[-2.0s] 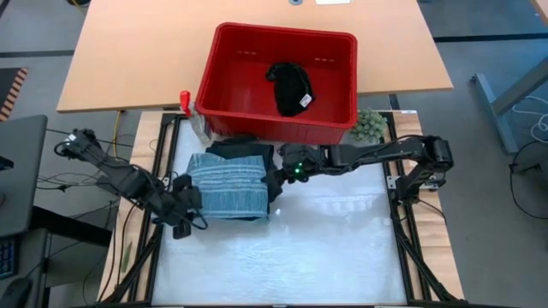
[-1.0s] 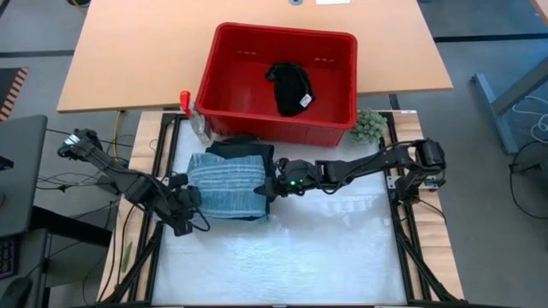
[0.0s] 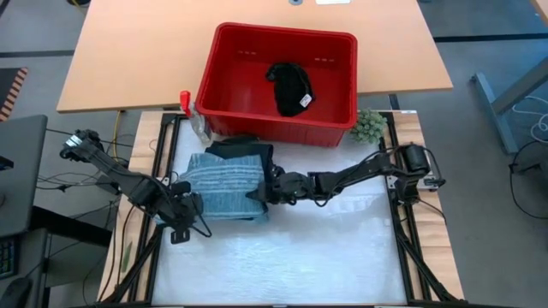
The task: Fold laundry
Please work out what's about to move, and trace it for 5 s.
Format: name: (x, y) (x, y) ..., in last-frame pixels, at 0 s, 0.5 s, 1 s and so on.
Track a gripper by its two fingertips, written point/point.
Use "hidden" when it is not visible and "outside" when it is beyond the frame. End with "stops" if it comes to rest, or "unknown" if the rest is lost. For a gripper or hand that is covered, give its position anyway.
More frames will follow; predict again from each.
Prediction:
light blue striped garment: (217, 189) (216, 188) (216, 188) (218, 189) (218, 188) (219, 187) (232, 178) (340, 191) (351, 218) (337, 237) (330, 239)
robot's left gripper: (196, 215)/(196, 222) (215, 186)/(216, 193) (233, 183)/(235, 193) (228, 177)/(232, 188) (227, 174)/(232, 184) (226, 177)/(231, 187) (235, 162)/(240, 172) (212, 143)/(214, 153) (260, 176)/(255, 188) (306, 176)/(299, 196) (319, 194)/(307, 210)
robot's right gripper: (245, 193)/(253, 195) (249, 188)/(250, 189) (248, 191)/(255, 191) (251, 173)/(261, 174) (250, 178)/(260, 179) (248, 182)/(253, 183) (255, 160)/(255, 160) (336, 158)/(336, 158) (363, 204)/(363, 204) (338, 224)/(338, 223) (330, 227)/(331, 227)

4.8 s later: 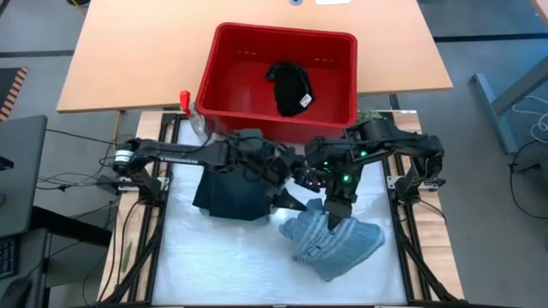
light blue striped garment: (331, 240) (327, 236) (315, 229) (303, 221) (291, 209) (292, 207) (291, 207) (292, 212) (313, 229) (305, 200) (311, 200)
robot's left gripper: (318, 190)/(306, 207) (317, 203)/(303, 219) (315, 204)/(313, 207) (301, 202)/(301, 202) (284, 179)/(284, 179) (284, 179)/(284, 179) (284, 179)/(284, 179) (284, 178)/(283, 179) (295, 204)/(295, 204) (304, 174)/(304, 174) (308, 163)/(308, 164)
robot's right gripper: (331, 229)/(332, 229) (324, 217)/(324, 216) (323, 214)/(323, 213) (319, 208)/(319, 201) (328, 174)/(330, 161) (317, 185)/(319, 170) (315, 197)/(317, 181) (315, 209)/(315, 205) (349, 225)/(349, 224) (330, 182)/(330, 181) (337, 172)/(337, 171)

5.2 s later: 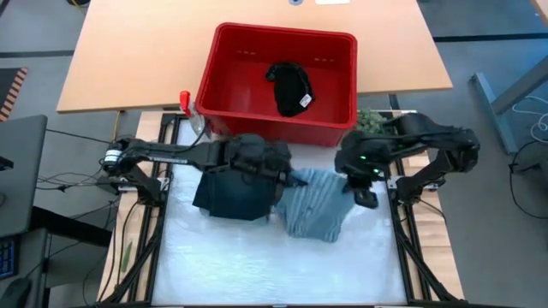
light blue striped garment: (314, 204) (307, 257) (304, 221) (305, 204) (306, 207) (305, 215) stops
robot's left gripper: (307, 182)/(307, 182) (295, 238)/(295, 239) (304, 203)/(304, 203) (301, 159)/(301, 160) (299, 194)/(299, 195) (295, 226)/(294, 227) (289, 225)/(288, 227) (283, 219)/(276, 233) (249, 219)/(256, 227) (257, 239)/(265, 244) (273, 228)/(281, 231)
robot's right gripper: (342, 192)/(342, 191) (346, 253)/(345, 252) (346, 223)/(346, 222) (336, 169)/(336, 168) (335, 194)/(336, 193) (342, 223)/(342, 219) (343, 249)/(347, 239) (325, 223)/(329, 223) (327, 223)/(332, 222) (328, 225)/(332, 223) (331, 232)/(335, 230)

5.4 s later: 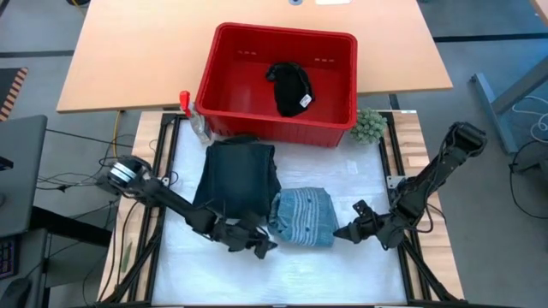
light blue striped garment: (303, 217) (304, 217) (308, 217) (312, 217) (312, 217) (312, 217) (312, 217) (311, 218) (311, 218) (312, 220) (313, 222)
robot's left gripper: (271, 240)/(278, 246) (268, 223)/(277, 226) (275, 221)/(284, 224) (282, 230)/(289, 232) (287, 231)/(294, 232) (287, 230)/(295, 237) (286, 230)/(296, 239) (280, 240)/(290, 248) (279, 227)/(291, 234) (287, 229)/(297, 236) (285, 235)/(294, 245)
robot's right gripper: (333, 235)/(337, 232) (333, 234)/(338, 231) (333, 233)/(337, 230) (337, 218)/(343, 215) stops

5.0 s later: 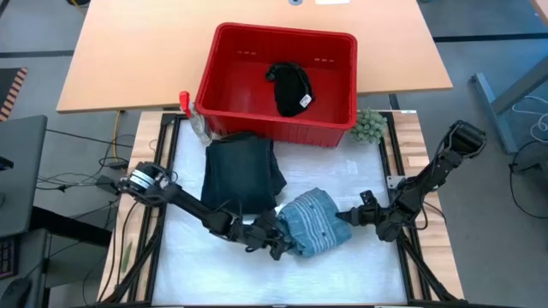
light blue striped garment: (313, 222) (313, 222) (314, 224) (314, 227) (307, 234) (303, 236) (265, 192) (244, 175) (234, 169) stops
robot's left gripper: (285, 235)/(294, 245) (287, 235)/(297, 240) (286, 232)/(297, 234) (285, 236)/(298, 239) (286, 238)/(289, 239) (295, 242)/(295, 242) (260, 195)/(260, 195) (218, 173)/(218, 173) (204, 167)/(210, 170) (216, 151)/(221, 156) (223, 152)/(227, 155)
robot's right gripper: (335, 214)/(339, 214) (335, 214)/(340, 213) (334, 211)/(339, 210) (330, 220)/(336, 217) (313, 237)/(318, 232) (308, 241)/(309, 239) (276, 196)/(277, 194) (241, 174)/(243, 173) (248, 169)/(250, 167) (247, 168)/(253, 163) (242, 161)/(249, 152)

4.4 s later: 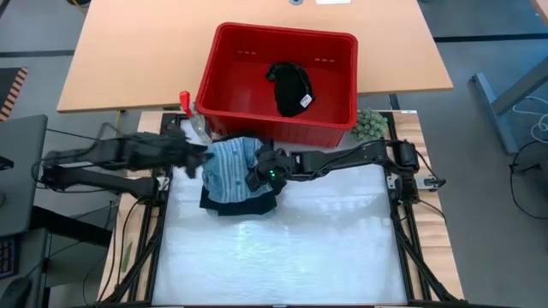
black garment with white tag: (291, 88) (291, 88) (291, 88) (291, 88) (291, 88) (291, 88) (291, 88) (291, 88) (292, 87) (289, 74) (292, 102)
robot's left gripper: (208, 147)/(214, 153) (222, 151)/(227, 155) (223, 158)/(226, 160) (223, 150)/(226, 152) (220, 159)/(220, 162) (219, 181)/(219, 181) (212, 154)/(212, 156) (211, 138)/(215, 141) (212, 137)/(216, 139) (218, 144)/(221, 146) (227, 165)/(228, 169)
robot's right gripper: (247, 169)/(252, 165) (251, 160)/(259, 152) (223, 182)/(226, 176) (224, 180)/(225, 176) (225, 154)/(227, 150) (226, 152)/(228, 148) (254, 92)/(258, 89) (291, 70)/(298, 68) (296, 94)/(304, 89) (293, 57)/(294, 56) (292, 83)/(292, 82)

